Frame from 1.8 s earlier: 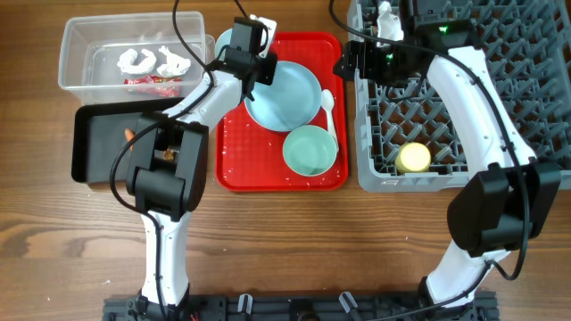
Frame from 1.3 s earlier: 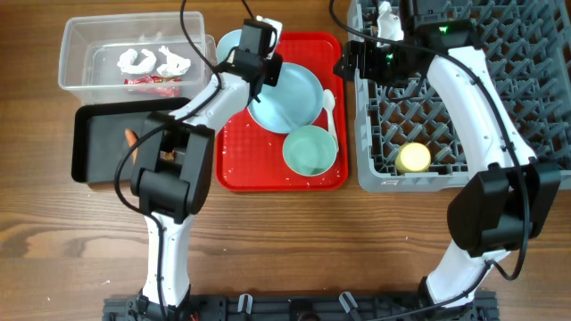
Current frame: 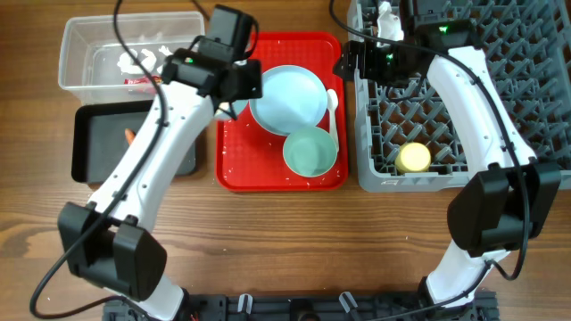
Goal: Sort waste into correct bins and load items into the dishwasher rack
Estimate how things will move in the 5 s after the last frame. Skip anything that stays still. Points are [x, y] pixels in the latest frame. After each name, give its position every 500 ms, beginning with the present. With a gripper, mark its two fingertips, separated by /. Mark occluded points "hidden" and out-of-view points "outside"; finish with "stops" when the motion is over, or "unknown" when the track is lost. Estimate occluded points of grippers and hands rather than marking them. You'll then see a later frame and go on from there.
light blue bowl: [226, 96] [178, 117] [148, 129] [131, 134] [114, 137] [101, 131] [97, 129] [106, 121] [159, 89] [252, 63] [287, 82]
white rice: hidden [155, 123] [142, 132] [121, 148] [105, 160] stops
robot's left gripper: [242, 84]/[242, 84] [190, 100]/[190, 100] [151, 112]/[151, 112] [127, 124]/[127, 124] [102, 122]/[102, 122] [83, 119]/[83, 119] [76, 119]/[76, 119] [73, 119]/[73, 119] [129, 63]/[129, 63] [290, 58]/[291, 58] [302, 88]/[304, 89]
robot's right gripper: [335, 70]/[372, 76] [335, 71]/[372, 76] [335, 72]/[372, 77] [335, 76]/[372, 81] [335, 77]/[373, 82] [335, 77]/[373, 83] [335, 77]/[373, 83] [335, 77]/[373, 83] [335, 77]/[373, 82] [334, 70]/[372, 75] [354, 52]/[389, 63]

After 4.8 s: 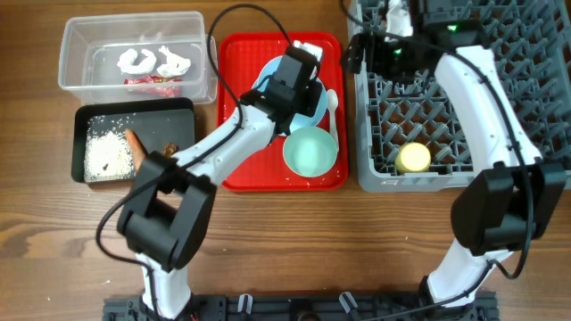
light blue bowl: [286, 81] [289, 84] [292, 86] [291, 86] [291, 86] [293, 87] [303, 66] hidden hidden hidden hidden
robot's left gripper: [305, 84]/[305, 84] [293, 84]/[312, 91] [191, 49]/[223, 39] [139, 68]/[182, 46] [117, 80]/[158, 54] stops
robot's right gripper: [342, 61]/[379, 69] [354, 47]/[386, 58] [327, 47]/[356, 52] [305, 76]/[326, 79] [308, 90]/[322, 93] [315, 94]/[315, 94] [401, 1]/[401, 2] outside outside outside [401, 12]/[417, 2]

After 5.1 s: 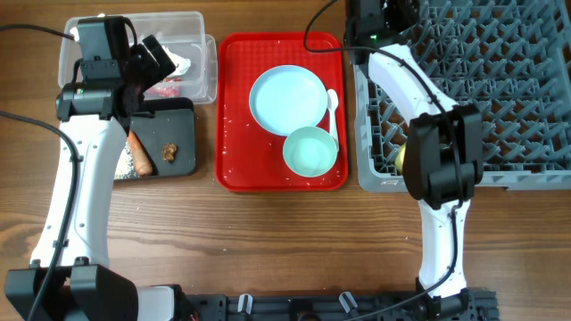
mint green bowl: [310, 151] [310, 151] [310, 151] [307, 151] [304, 152] [317, 108] hidden [415, 60] [413, 63] [406, 66] [388, 89]
robot's right gripper: [395, 15]/outside [358, 27]/[390, 3] [312, 76]/[353, 60] [315, 144]/[337, 133] [325, 143]/[325, 143] [351, 92]/[351, 92] [451, 43]/[451, 43] [429, 57]/[429, 57] [433, 56]/[433, 56] [415, 70]/[419, 67] [378, 89]/[410, 65]

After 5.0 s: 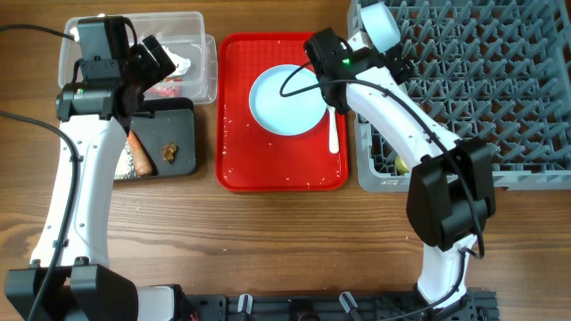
light blue plate: [288, 100] [288, 100] [288, 100] [288, 100] [271, 106] [290, 91] [382, 34] [441, 47] [440, 60] stops
robot's right gripper: [378, 89]/[410, 65] [317, 98]/[355, 76] [285, 96]/[311, 96] [306, 119]/[325, 125] [308, 116]/[309, 116] [327, 85]/[327, 85] [451, 14]/[452, 14] [507, 22]/[508, 22] [476, 35]/[480, 33] [429, 37]/[470, 27] [311, 49]/[338, 42]

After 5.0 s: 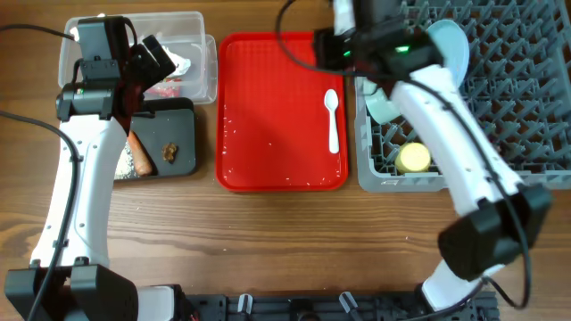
white plastic spoon: [333, 120] [333, 120] [333, 120] [333, 120] [333, 120] [332, 121] [331, 121] [329, 123] [365, 119] [411, 114] [457, 110]
robot's right gripper: [311, 49]/[338, 42] [312, 98]/[333, 95] [316, 109]/[335, 107] [328, 112]/[343, 111] [328, 112]/[343, 111] [324, 116]/[341, 113] [329, 118]/[335, 117] [329, 118]/[331, 118] [326, 105]/[328, 104] [457, 50]/[460, 51] [483, 104]/[483, 107]

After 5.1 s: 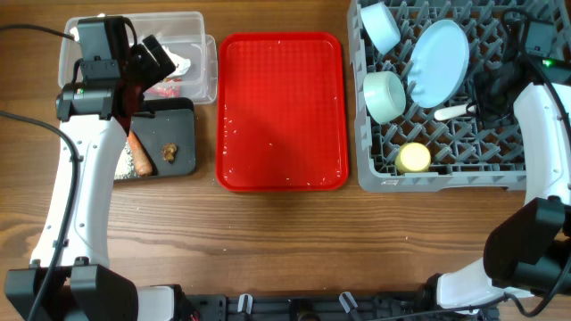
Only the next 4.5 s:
white plastic spoon: [466, 109] [455, 130] stops
robot's left gripper: [117, 80]/[159, 54] [117, 80]/[159, 54] [117, 80]/[159, 54] [117, 80]/[159, 54] [117, 80]/[159, 55] [117, 80]/[159, 54] [117, 80]/[159, 54] [117, 80]/[159, 54] [119, 79]/[160, 54] [125, 102]/[171, 89]
robot's right gripper: [480, 101]/[483, 113] [458, 76]/[484, 115] [465, 102]/[515, 120] [473, 128]/[532, 141] [423, 138]/[476, 132] [397, 166]/[442, 158] stops

